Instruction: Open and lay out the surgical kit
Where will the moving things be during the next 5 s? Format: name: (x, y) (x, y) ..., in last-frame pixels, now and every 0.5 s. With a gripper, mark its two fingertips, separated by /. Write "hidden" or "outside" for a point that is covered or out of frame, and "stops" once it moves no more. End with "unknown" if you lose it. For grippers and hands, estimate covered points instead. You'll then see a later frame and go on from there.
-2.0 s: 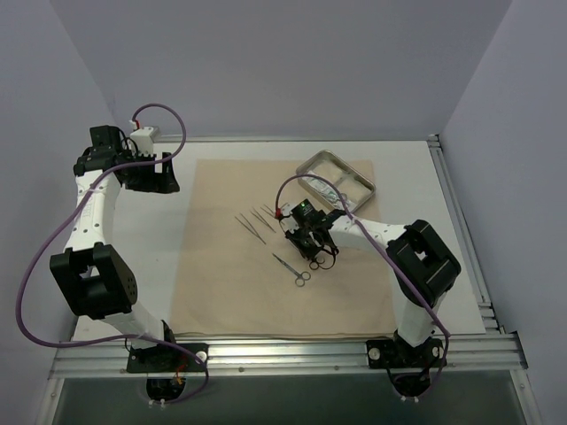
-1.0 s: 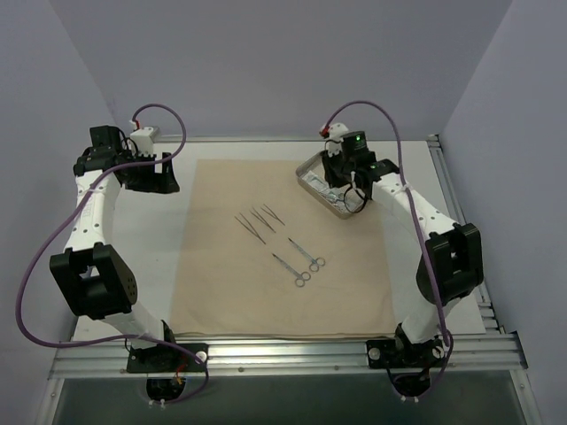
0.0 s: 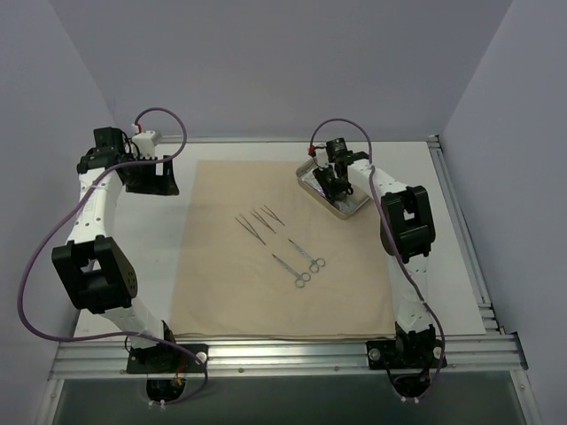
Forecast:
robot's right gripper: (328, 197)/(335, 193) (330, 194)/(331, 193) (335, 179)/(336, 178) (329, 191)/(334, 187) (326, 196)/(332, 191) (326, 193)/(328, 192) (338, 183)/(339, 182) (335, 187)/(337, 185) (339, 193)/(342, 191) stops

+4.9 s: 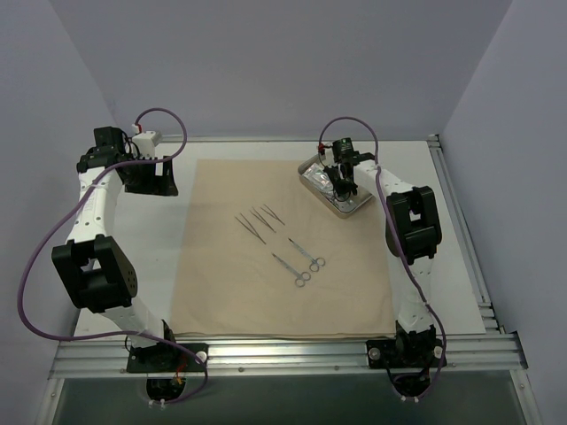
steel ring-handled clamp: (330, 189) (330, 189) (329, 189) (330, 184) (332, 186) (322, 209) (320, 231) (322, 238) stops
robot's right gripper: (340, 194)/(344, 192) (341, 195)/(343, 194) (342, 190)/(344, 189) (346, 178)/(348, 177) (350, 171)/(352, 171) (342, 199)/(344, 199) (338, 236)/(340, 236) (340, 244)/(342, 244) (340, 244)/(345, 243) (340, 236)/(345, 236) (351, 175)/(357, 175)

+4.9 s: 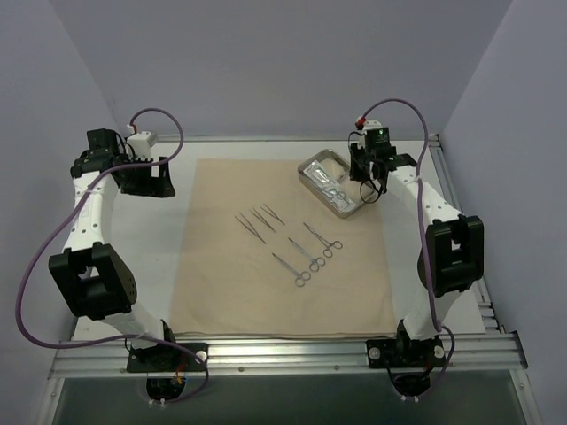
shiny steel needle holder: (330, 189) (330, 189) (330, 189) (329, 189) (330, 185) (332, 180) (333, 174) (329, 176) (317, 186) (287, 233) (278, 263)
robot's right gripper: (350, 176)/(355, 175) (345, 192)/(350, 191) (342, 196)/(348, 195) (341, 194)/(344, 194) (343, 188)/(345, 188) (347, 176)/(349, 176) (345, 163)/(348, 163) (338, 171)/(340, 172) (325, 177)/(326, 177) (297, 217)/(299, 218) (289, 254)/(291, 254)

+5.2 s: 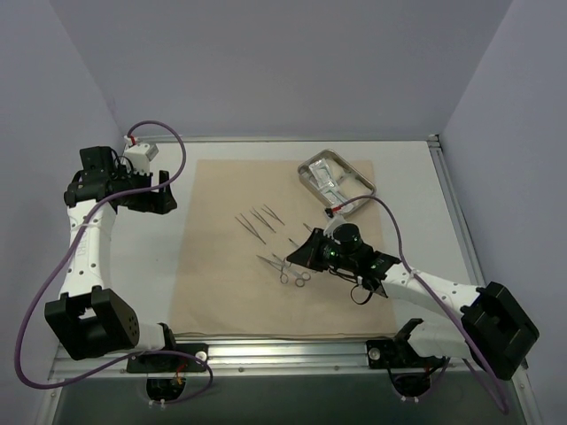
shiny steel needle holder: (276, 268) (275, 280) (275, 285) stops
robot's left gripper: (150, 199)/(176, 204) (149, 198)/(175, 203) (148, 198)/(175, 204) (148, 198)/(174, 204) (148, 198)/(174, 203) (148, 200)/(174, 205) (152, 187)/(176, 190) (157, 182)/(181, 185) stops
robot's right gripper: (287, 258)/(289, 259) (291, 281)/(292, 281) (294, 292)/(296, 292) (295, 291)/(297, 291) (296, 280)/(301, 280) (296, 209)/(303, 208) (334, 168)/(343, 167) (327, 176)/(336, 175) (323, 178)/(331, 178) (324, 180)/(331, 180) (326, 183)/(330, 183)

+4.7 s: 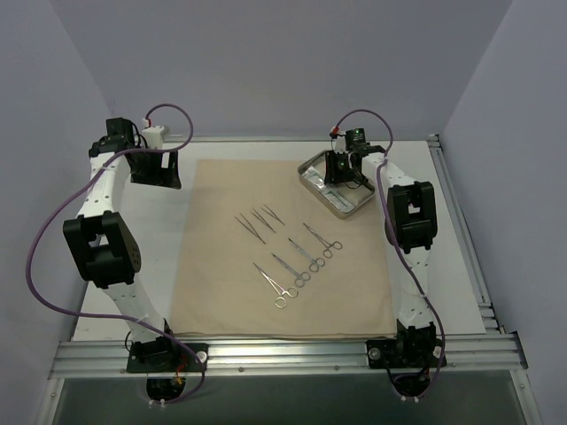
clear packet with green label: (320, 181) (319, 182) (318, 180) (319, 174) (323, 174) (323, 175) (322, 171) (305, 161) (246, 204) (211, 253) (211, 263)
robot's left gripper: (157, 183)/(181, 186) (157, 183)/(181, 186) (157, 183)/(180, 186) (156, 183)/(180, 186) (156, 183)/(180, 186) (156, 183)/(180, 186) (156, 183)/(179, 186) (152, 179)/(177, 182) (148, 194)/(173, 197) (146, 204)/(173, 208) (144, 203)/(171, 208)
robot's right gripper: (325, 183)/(332, 182) (323, 184)/(329, 183) (322, 184)/(324, 184) (326, 173)/(328, 172) (328, 173)/(331, 172) (326, 173)/(330, 172) (325, 175)/(327, 175) (331, 149)/(333, 149) (237, 210)/(239, 210) (217, 253)/(218, 253) (218, 264)/(220, 264)

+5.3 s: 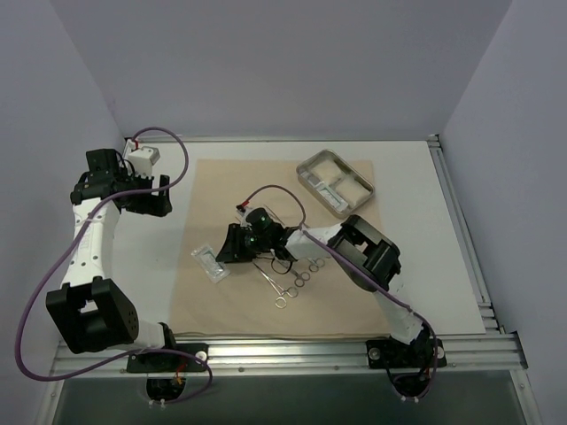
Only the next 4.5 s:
clear packet with white label: (332, 197) (332, 197) (332, 197) (332, 197) (332, 197) (333, 194) (334, 163) (242, 212) (237, 240) (236, 241)
robot's left gripper: (144, 203)/(171, 208) (144, 201)/(171, 207) (145, 181)/(170, 185) (152, 184)/(177, 188) (150, 185)/(176, 189) (149, 185)/(175, 190) stops
robot's right gripper: (217, 259)/(224, 260) (242, 212)/(253, 209) (324, 179)/(331, 177) (326, 188)/(335, 185) (325, 192)/(331, 189) (329, 189)/(331, 189) (334, 153)/(335, 153) (241, 199)/(243, 199) (235, 233)/(237, 233) (233, 231)/(235, 231)

